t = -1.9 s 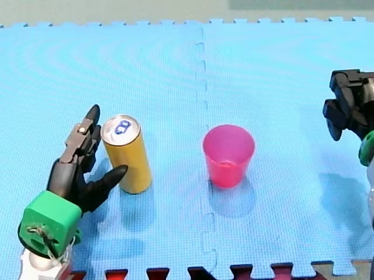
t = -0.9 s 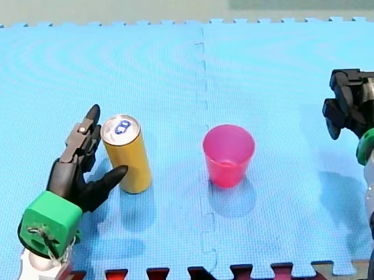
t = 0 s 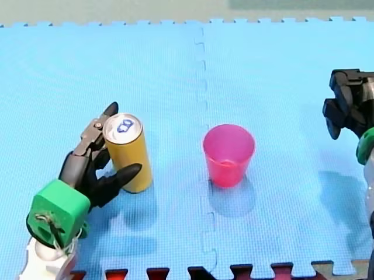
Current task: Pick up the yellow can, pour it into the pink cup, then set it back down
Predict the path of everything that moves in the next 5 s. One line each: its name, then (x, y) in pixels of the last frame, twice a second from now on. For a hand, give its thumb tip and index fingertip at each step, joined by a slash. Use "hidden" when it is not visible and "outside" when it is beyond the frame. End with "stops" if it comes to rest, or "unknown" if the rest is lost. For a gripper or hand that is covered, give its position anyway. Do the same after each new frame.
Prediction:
yellow can: (129, 154) (134, 152) (131, 150) (136, 141) (133, 139) (143, 114) (154, 86) (165, 59) (168, 55) (162, 59) (168, 66)
left hand: (140, 166)/(116, 103) (154, 163)/(126, 97) (154, 152)/(129, 90) (154, 149)/(140, 94) (150, 152)/(138, 96) (156, 126)/(148, 70) (168, 100)/(161, 38) (182, 74)/(175, 11) (189, 70)/(182, 10) (187, 84)/(185, 23) (189, 95)/(194, 35)
right hand: (335, 138)/(345, 120) (335, 138)/(345, 120) (336, 138)/(346, 119) (337, 138)/(347, 120) (337, 138)/(347, 119) (334, 138)/(344, 120) (331, 140)/(341, 122) (329, 143)/(339, 124) (326, 144)/(335, 126) stops

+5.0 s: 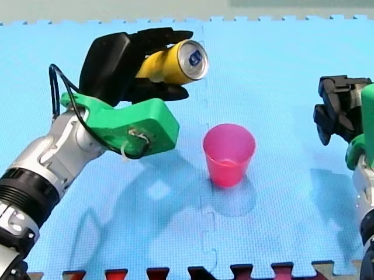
yellow can: (167, 65) (185, 77) (178, 79) (175, 79) (174, 77) (178, 76) (179, 74) (174, 72) (172, 73) (157, 83) (144, 94)
left hand: (188, 94)/(192, 34) (203, 108)/(216, 44) (192, 109)/(210, 49) (186, 109)/(208, 52) (185, 108)/(208, 53) (188, 107)/(212, 53) (190, 107)/(214, 58) (185, 106)/(210, 60) (182, 107)/(210, 59) (173, 111)/(185, 58) (165, 117)/(163, 58)

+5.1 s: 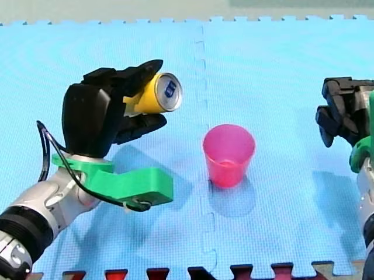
yellow can: (144, 97) (137, 115) (135, 131) (138, 140) (140, 143) (140, 143) (136, 143) (137, 152) (134, 152) (134, 153) (137, 151)
left hand: (166, 120)/(162, 62) (163, 134)/(150, 78) (160, 146)/(143, 92) (159, 150)/(139, 99) (158, 151)/(137, 100) (155, 148)/(132, 99) (151, 147)/(126, 99) (154, 157)/(131, 109) (151, 156)/(126, 109) (149, 156)/(124, 111) (155, 164)/(126, 118)
right hand: (328, 146)/(338, 128) (328, 147)/(338, 128) (330, 147)/(339, 128) (329, 146)/(339, 128) (331, 146)/(340, 127) (332, 145)/(341, 127) (332, 146)/(342, 127) (333, 146)/(343, 127) (335, 145)/(345, 126) stops

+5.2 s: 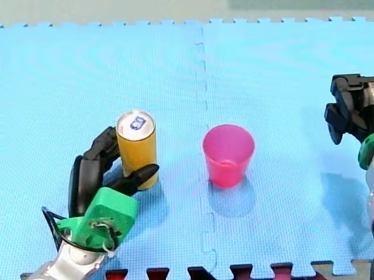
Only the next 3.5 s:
left hand: (158, 167)/(127, 121) (160, 178)/(116, 124) (160, 174)/(114, 121) (157, 171)/(114, 116) (141, 179)/(98, 121) (134, 189)/(91, 129) (133, 188)/(91, 121) (133, 185)/(91, 114)

